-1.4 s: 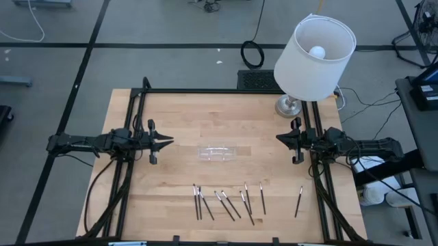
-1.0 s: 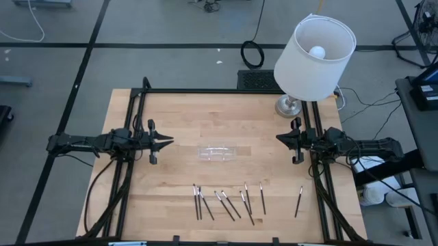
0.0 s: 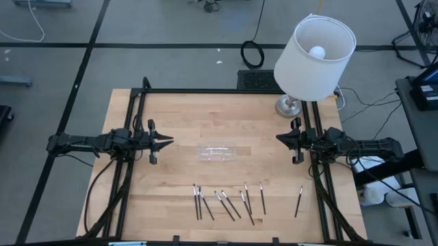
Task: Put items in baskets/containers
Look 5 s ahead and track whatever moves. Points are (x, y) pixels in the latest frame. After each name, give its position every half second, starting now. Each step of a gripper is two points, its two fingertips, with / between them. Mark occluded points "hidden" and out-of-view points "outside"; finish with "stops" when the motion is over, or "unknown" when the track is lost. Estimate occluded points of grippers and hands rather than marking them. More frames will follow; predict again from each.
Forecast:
robot's right gripper: (276, 138)/(276, 138) (276, 138)/(276, 138) (276, 138)/(276, 138) (276, 138)/(276, 138) (276, 138)/(276, 138) (277, 137)/(277, 137) (275, 136)/(275, 136) (263, 143)/(263, 143) (283, 179)/(283, 179) (297, 199)/(298, 198) (293, 202)/(298, 196)

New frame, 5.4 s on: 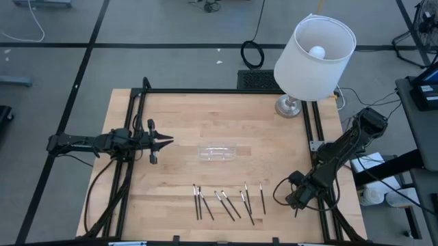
thin black makeup brush: (298, 202) (300, 204) (302, 204) (293, 199) (274, 188) (265, 181) (263, 178) (260, 176) (257, 175) (253, 174) (247, 176)
robot's right gripper: (298, 200)/(306, 195) (299, 199)/(305, 194) (298, 197)/(301, 194) (287, 191)/(287, 191) (270, 176)/(270, 176) (262, 160)/(262, 159) (260, 166)/(260, 165) (257, 169)/(258, 167) (256, 171)/(257, 167) (261, 168)/(261, 161) (259, 172)/(260, 165)

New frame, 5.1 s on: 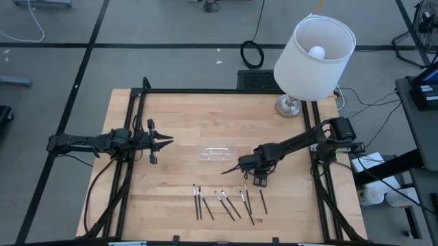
thin black makeup brush: (246, 177) (244, 178) (250, 174) (250, 173) (239, 162) (229, 143) (227, 144) stops
robot's right gripper: (261, 171)/(262, 165) (265, 170)/(265, 169) (259, 166)/(259, 166) (258, 165)/(258, 165) (241, 163)/(241, 163) (228, 138)/(228, 138) (225, 140)/(225, 140) (224, 144)/(224, 144) (225, 144)/(225, 144) (224, 145)/(225, 143) (226, 139)/(227, 137)

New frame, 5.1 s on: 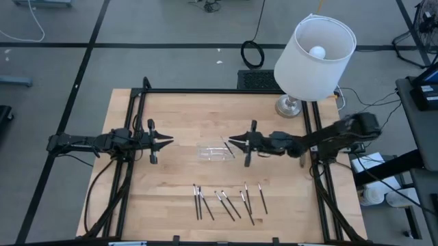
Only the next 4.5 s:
robot's left gripper: (173, 138)/(174, 141) (173, 137)/(173, 140) (175, 143)/(175, 145) (176, 136)/(177, 138) (184, 147)/(185, 149) (192, 173)/(194, 175) (195, 184)/(197, 187) (192, 179)/(199, 185) (192, 182)/(197, 186) (191, 183)/(195, 187)
robot's right gripper: (229, 139)/(230, 137) (252, 163)/(252, 163) (261, 165)/(261, 165) (259, 155)/(259, 155) (260, 155)/(260, 155) (261, 158)/(261, 158) (260, 160)/(260, 160) stops

